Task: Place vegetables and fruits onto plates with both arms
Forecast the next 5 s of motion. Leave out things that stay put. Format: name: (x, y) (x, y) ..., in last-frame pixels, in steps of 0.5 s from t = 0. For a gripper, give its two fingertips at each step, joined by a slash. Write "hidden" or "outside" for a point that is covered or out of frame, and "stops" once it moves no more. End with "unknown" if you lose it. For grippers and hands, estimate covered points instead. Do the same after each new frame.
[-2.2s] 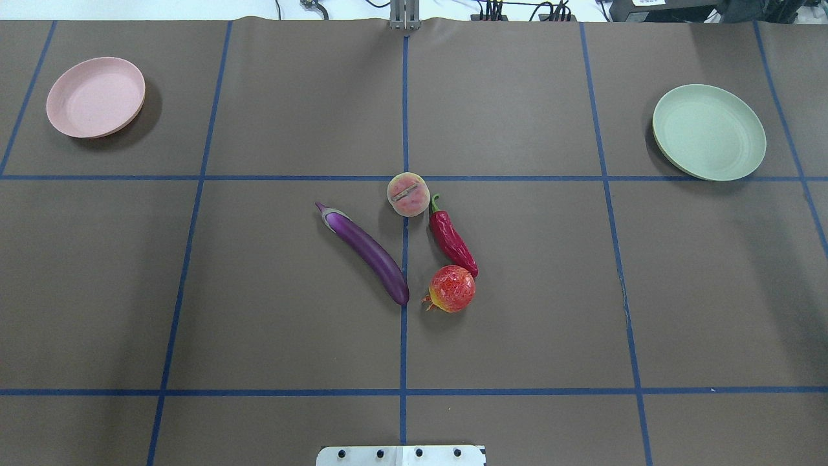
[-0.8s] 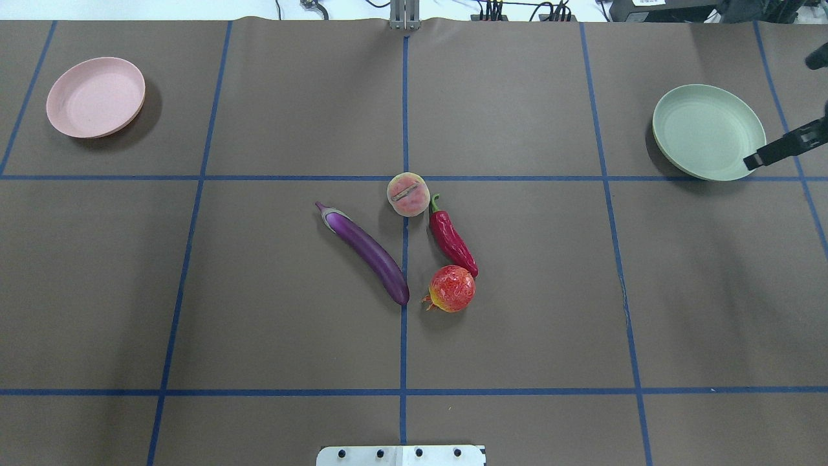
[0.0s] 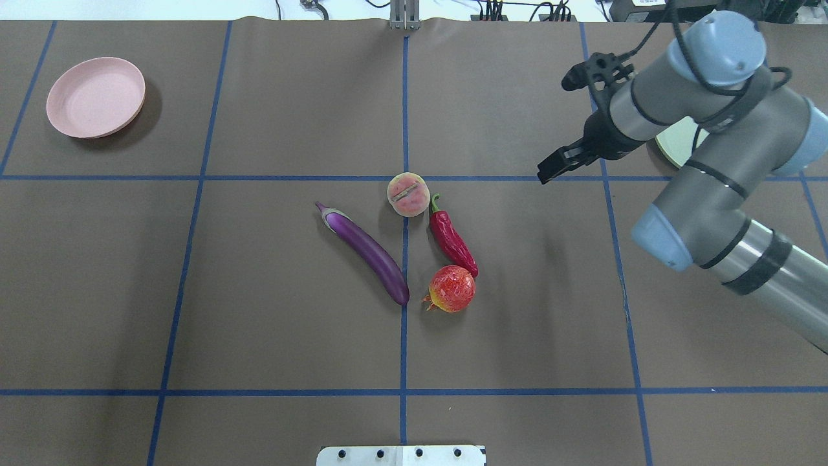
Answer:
peach: (408, 194) (408, 194) (408, 194) (408, 194) (409, 194) (411, 191) (429, 164) (521, 105) (653, 81) (699, 101) (745, 121)
robot's right gripper: (545, 178)/(584, 161) (455, 179)/(498, 162) (390, 187)/(434, 170) (384, 190)/(427, 173) (389, 200)/(430, 181) (392, 203)/(426, 186) (398, 173)/(433, 157) (490, 114)/(520, 94) (664, 96)/(683, 71) (743, 126)/(758, 100) (739, 137)/(756, 113)

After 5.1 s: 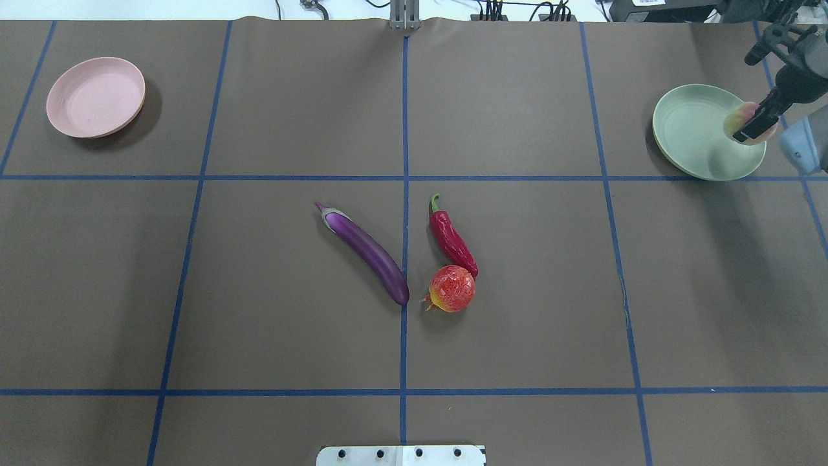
peach: (750, 123) (740, 138) (730, 152) hidden (726, 157) stops
red pomegranate: (452, 289) (452, 289) (452, 289) (452, 289) (452, 289) (452, 289) (452, 289) hidden hidden hidden (503, 184)
robot's right gripper: (736, 138)/(754, 115) (724, 149)/(744, 124) (699, 122)/(727, 97) (616, 114)/(652, 96) (516, 154)/(561, 140) (453, 231)/(503, 216) (431, 277)/(481, 263) (422, 292)/(470, 277) (431, 294)/(477, 277) (433, 287)/(472, 273) (474, 200)/(513, 183)

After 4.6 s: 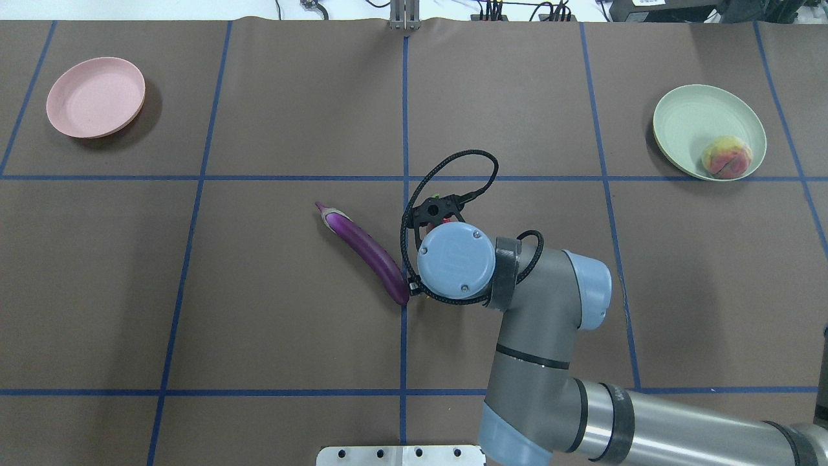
red pomegranate: hidden (503, 184) (589, 128) (666, 95) (690, 119) (692, 128) stops
robot's left gripper: outside outside outside outside outside outside outside (58, 153)/(105, 156) (218, 214)/(266, 199) (313, 254)/(357, 232) (362, 268)/(399, 248)
robot's right gripper: (434, 281)/(473, 267) (482, 189)/(520, 173) (569, 118)/(599, 100) (655, 101)/(682, 81) (674, 124)/(707, 103) (692, 102)/(731, 90) (807, 116)/outside outside outside stops

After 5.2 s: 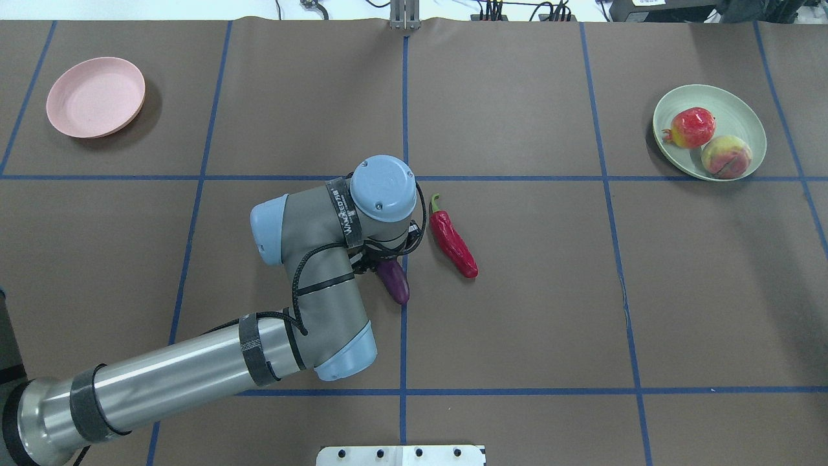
purple eggplant: (367, 251) (352, 217) (219, 116) (167, 101) (117, 88) (101, 89) stops
robot's left gripper: (369, 269)/(396, 254) (346, 232)/(366, 225) (221, 138)/(243, 141) (104, 82)/(122, 90) (72, 92)/(91, 101) (81, 76)/(122, 92) (141, 77)/(188, 81) (288, 154)/(336, 143) (399, 218)/(444, 202) (429, 239)/(466, 227) (437, 243)/(452, 238)

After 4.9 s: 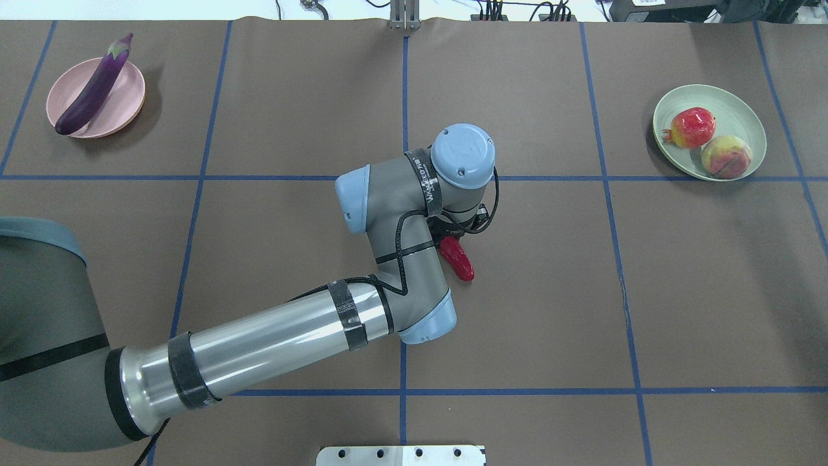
red chili pepper: (448, 243) (436, 206) (333, 131) (197, 81) (135, 79) (117, 88) (120, 95) stops
robot's left gripper: (435, 244)/(456, 238) (421, 205)/(437, 203) (330, 130)/(347, 131) (193, 77)/(208, 83) (113, 65)/(128, 73) (84, 64)/(118, 82) (43, 74)/(85, 93) outside outside outside outside

